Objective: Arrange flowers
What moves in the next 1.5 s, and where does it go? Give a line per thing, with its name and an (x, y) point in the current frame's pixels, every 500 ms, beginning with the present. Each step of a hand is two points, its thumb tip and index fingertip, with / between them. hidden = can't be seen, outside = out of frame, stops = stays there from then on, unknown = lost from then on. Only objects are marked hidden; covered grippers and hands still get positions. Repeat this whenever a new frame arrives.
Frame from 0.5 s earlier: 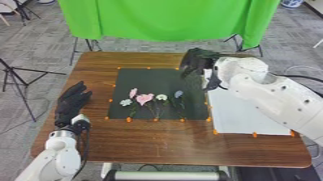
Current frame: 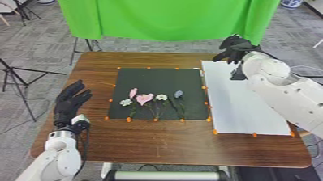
right hand: (214, 60)/(220, 48) (231, 72)/(237, 65) (235, 80)/(238, 74) (233, 77)/(237, 71)

